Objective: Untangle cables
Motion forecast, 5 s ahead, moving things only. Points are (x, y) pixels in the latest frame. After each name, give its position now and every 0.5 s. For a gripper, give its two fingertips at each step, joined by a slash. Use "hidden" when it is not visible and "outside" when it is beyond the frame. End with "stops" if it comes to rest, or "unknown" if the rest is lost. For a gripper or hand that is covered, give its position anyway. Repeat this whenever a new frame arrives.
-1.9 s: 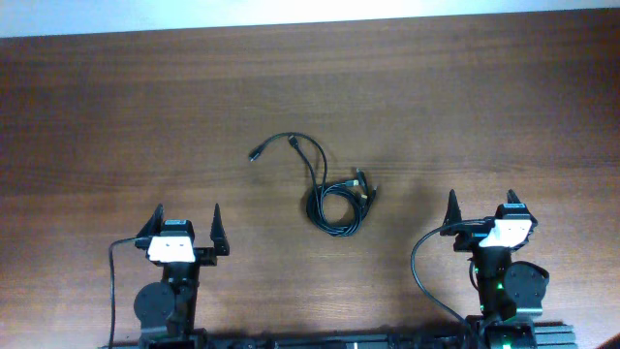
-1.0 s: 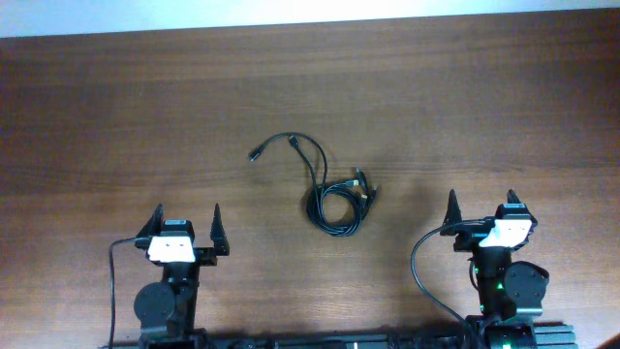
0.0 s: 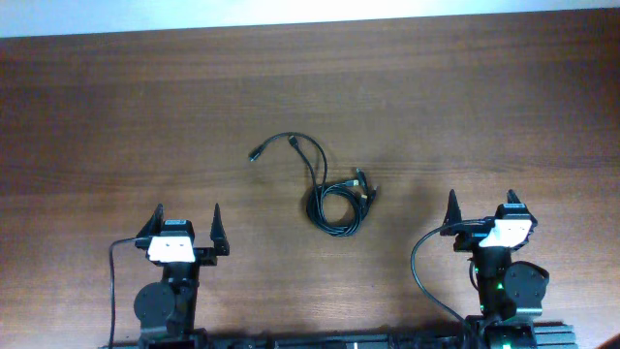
robot's left gripper: (162, 207)/(214, 207) (162, 207)/(214, 207) (162, 207)/(214, 207) (162, 207)/(214, 207) (161, 207)/(214, 206) (155, 208)/(208, 204) (187, 205)/(234, 211) (185, 202)/(231, 207) (173, 174)/(222, 178) (215, 161)/(253, 172) (241, 196)/(265, 183)

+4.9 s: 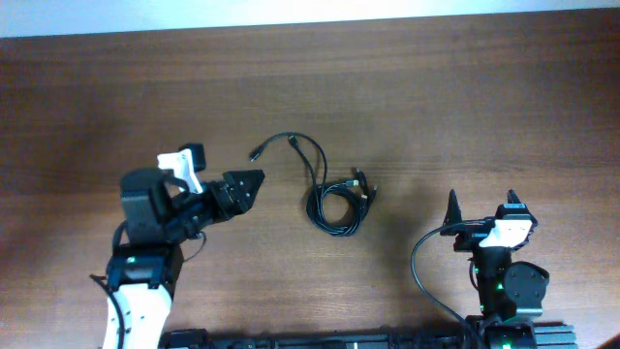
black cable bundle: (330, 193) (330, 193) (330, 193) (332, 196) (320, 197) (289, 188) (290, 193) stops
robot's left gripper: (233, 185)/(260, 175) (274, 209)/(286, 204) (304, 216)/(316, 209) (309, 219)/(316, 215) (301, 199)/(302, 199) (271, 206)/(271, 206) (260, 216)/(296, 194) (256, 210)/(287, 215) (262, 223)/(281, 217) (250, 212)/(269, 205) (260, 213)/(274, 208)

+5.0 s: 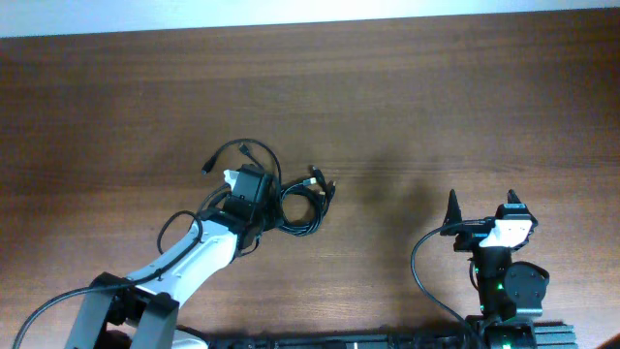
black cable bundle: (290, 194) (292, 196) (288, 176) (285, 165) (285, 170) (286, 166) (286, 162) (294, 160) (307, 168) (310, 180) (308, 179)
robot's left gripper: (260, 213)/(274, 208) (274, 212)/(274, 212) (260, 175)/(260, 175) (259, 173)/(259, 173) (258, 177)/(258, 177) (258, 177)/(258, 177) (263, 184)/(263, 184) (271, 175)/(271, 175) (289, 196)/(289, 196) (294, 206)/(294, 206) (296, 207)/(296, 207)
robot's right gripper: (454, 192)/(506, 192) (454, 192)/(506, 192) (454, 192)/(506, 192) (454, 192)/(506, 192) (454, 192)/(506, 192) (429, 197)/(447, 200) (421, 203)/(431, 207) (399, 181)/(414, 185) (333, 211)/(351, 202) (324, 209)/(336, 203) (322, 202)/(332, 196)

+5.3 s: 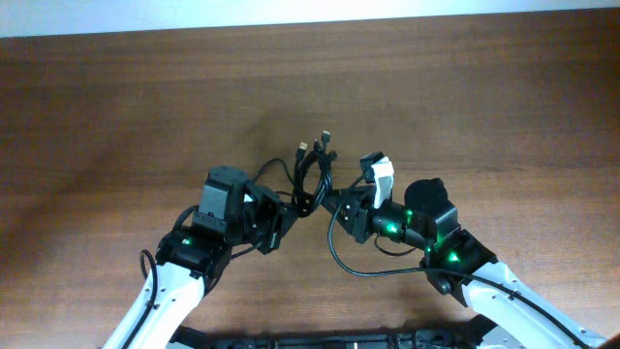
black cable bundle: (307, 178) (320, 174) (301, 176) (299, 175) (298, 174) (303, 181) (315, 187) (314, 176) (305, 164) (298, 157) (315, 151)
robot's left gripper: (300, 209)/(300, 209) (313, 207)/(313, 207) (286, 184)/(286, 184) (263, 173)/(263, 173) (272, 177)/(272, 177) (287, 188)/(287, 187) (305, 200)/(305, 200) (305, 181)/(305, 181) (275, 148)/(275, 148) (273, 144)/(273, 144) (290, 147)/(290, 147)
robot's right gripper: (323, 197)/(328, 194) (340, 183)/(340, 183) (327, 229)/(327, 229) (329, 255)/(343, 250) (321, 210)/(338, 218) (322, 185)/(336, 201) (327, 182)/(336, 193) (332, 203)/(332, 203) (334, 240)/(334, 240) (354, 225)/(364, 231) (343, 204)/(357, 218)

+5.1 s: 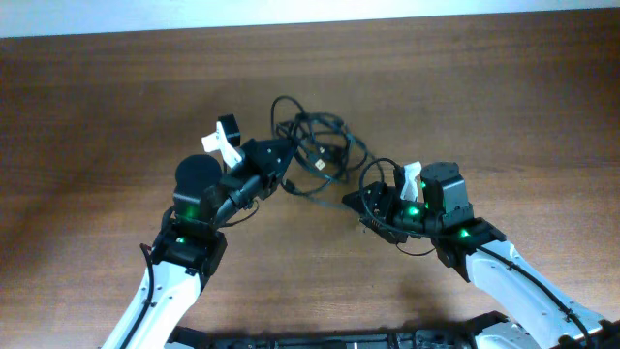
black cable bundle: (320, 150) (334, 135) (317, 162) (315, 164) (321, 165) (324, 166) (336, 169) (321, 176) (284, 174) (238, 132) (268, 147)
robot's left gripper: (294, 141)/(294, 141) (306, 125)/(306, 125) (297, 144)/(297, 144) (291, 140)/(291, 140) (308, 160)/(308, 160) (296, 165)/(296, 165) (310, 180)/(310, 180) (314, 185)/(314, 185) (236, 139)/(236, 139) (186, 110)/(186, 110) (240, 126)/(240, 126)
robot's right gripper: (344, 200)/(360, 217) (366, 193)/(386, 218) (362, 205)/(384, 229) (336, 197)/(357, 224) (333, 165)/(347, 195) (319, 175)/(331, 204) (339, 154)/(350, 184) (348, 169)/(348, 169) (330, 200)/(330, 200) (388, 206)/(388, 206) (340, 199)/(348, 206)

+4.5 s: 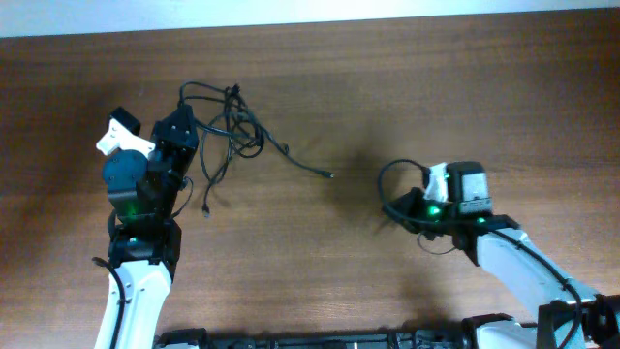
black cable bundle: (236, 131) (266, 146) (296, 162) (304, 168) (305, 170) (302, 172) (288, 177) (297, 163) (280, 140) (316, 151) (338, 159)
robot's left gripper: (186, 110)/(186, 110) (237, 126)/(237, 126) (265, 132)/(265, 132) (274, 138)/(274, 138) (277, 140)/(277, 140) (273, 141)/(273, 141) (226, 123)/(226, 123) (228, 94)/(228, 94) (225, 92)/(225, 92) (282, 138)/(295, 129) (260, 194)/(289, 176)
robot's right gripper: (386, 208)/(386, 208) (346, 199)/(353, 206) (315, 204)/(326, 223) (329, 179)/(335, 202) (314, 182)/(318, 206) (315, 199)/(315, 199) (357, 216)/(357, 216) (374, 210)/(374, 210) (398, 207)/(410, 207) (395, 208)/(408, 208) (391, 213)/(406, 216)

